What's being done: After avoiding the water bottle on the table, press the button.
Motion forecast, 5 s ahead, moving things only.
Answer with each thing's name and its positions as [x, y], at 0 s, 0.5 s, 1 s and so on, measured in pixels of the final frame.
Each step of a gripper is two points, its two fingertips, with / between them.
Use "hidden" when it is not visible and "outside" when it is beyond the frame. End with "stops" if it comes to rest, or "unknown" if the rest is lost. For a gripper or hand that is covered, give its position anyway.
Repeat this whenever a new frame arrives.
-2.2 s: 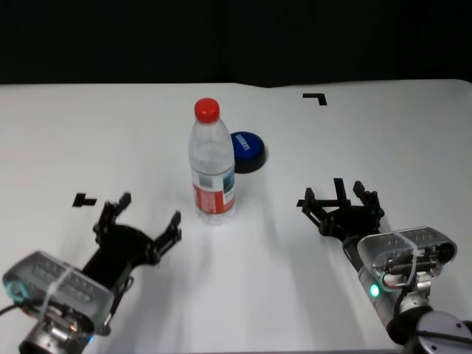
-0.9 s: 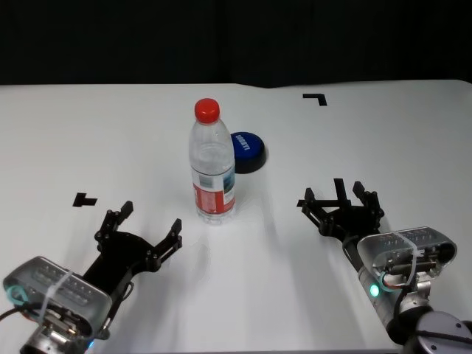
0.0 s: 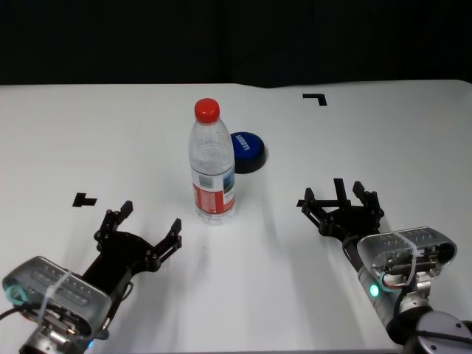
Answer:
robot's right gripper: [311, 182]/[357, 177] [311, 182]/[357, 177] [311, 182]/[357, 177] [306, 182]/[352, 177] [301, 178]/[345, 172] [315, 171]/[357, 163] [328, 163]/[368, 154] [334, 158]/[371, 147] [333, 159]/[370, 146] [322, 167]/[357, 151] [309, 182]/[341, 162]

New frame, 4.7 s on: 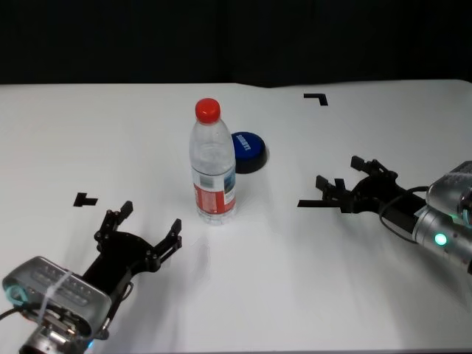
robot's right gripper: [317, 174]/[350, 155] [303, 185]/[335, 164] [285, 179]/[315, 157] [272, 167]/[299, 144] [267, 150]/[294, 128] [264, 143]/[292, 122] [259, 140]/[288, 120] [252, 131]/[280, 112] [247, 123]/[275, 105] [248, 123]/[277, 106] [254, 123]/[284, 107]

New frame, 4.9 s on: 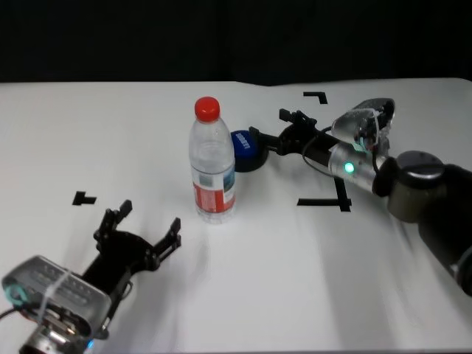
robot's right gripper: [252, 123]/[282, 107] [257, 124]/[287, 109] [252, 124]/[282, 110] [247, 121]/[278, 107] [249, 122]/[280, 108] [251, 125]/[282, 111] [247, 123]/[279, 109] [241, 122]/[272, 108] [239, 125]/[271, 110] [242, 126]/[274, 111] [247, 126]/[279, 112]

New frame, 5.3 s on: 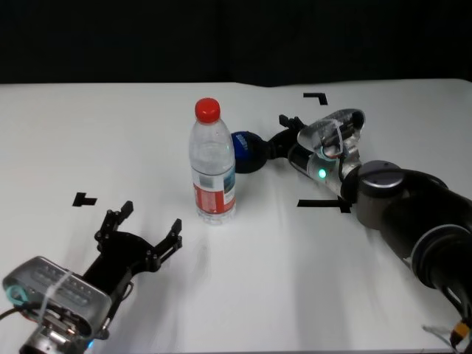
robot's right gripper: [247, 128]/[280, 113] [247, 123]/[280, 110] [253, 114]/[286, 103] [266, 113]/[299, 102] [286, 115]/[321, 103] [304, 117]/[341, 104] [320, 123]/[358, 109] [334, 135]/[373, 121] [345, 149]/[385, 136] [359, 161]/[402, 150] [375, 177]/[420, 168]

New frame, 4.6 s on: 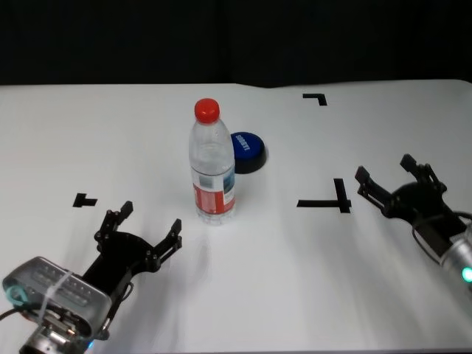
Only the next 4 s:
robot's right gripper: [362, 164]/[405, 153] [378, 180]/[423, 172] [384, 191]/[430, 182] [373, 190]/[419, 181] [351, 190]/[397, 179] [334, 195]/[379, 182] [330, 200]/[374, 186] stops

